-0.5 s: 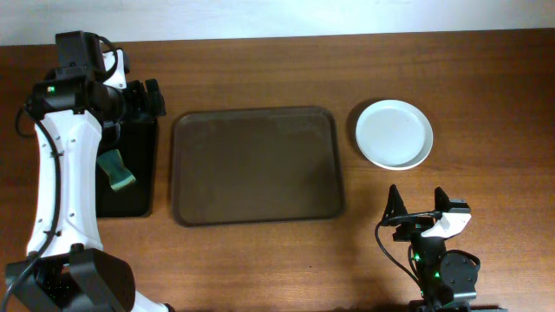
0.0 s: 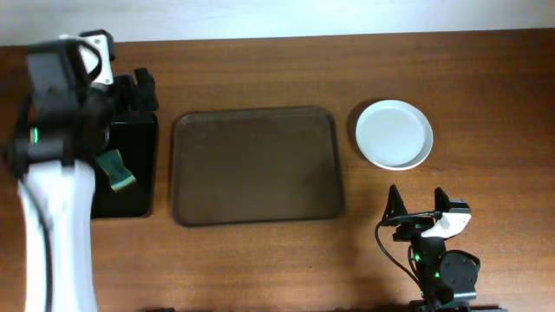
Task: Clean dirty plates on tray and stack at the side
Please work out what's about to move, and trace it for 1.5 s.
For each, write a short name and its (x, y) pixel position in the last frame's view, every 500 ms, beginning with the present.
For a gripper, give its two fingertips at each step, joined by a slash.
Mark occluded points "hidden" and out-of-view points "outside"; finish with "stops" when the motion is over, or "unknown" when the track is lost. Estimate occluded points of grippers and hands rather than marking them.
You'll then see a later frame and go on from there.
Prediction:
robot's left gripper: (102, 89)/(152, 80) (129, 188)/(180, 188) (135, 198)/(184, 198) (135, 198)/(184, 198)

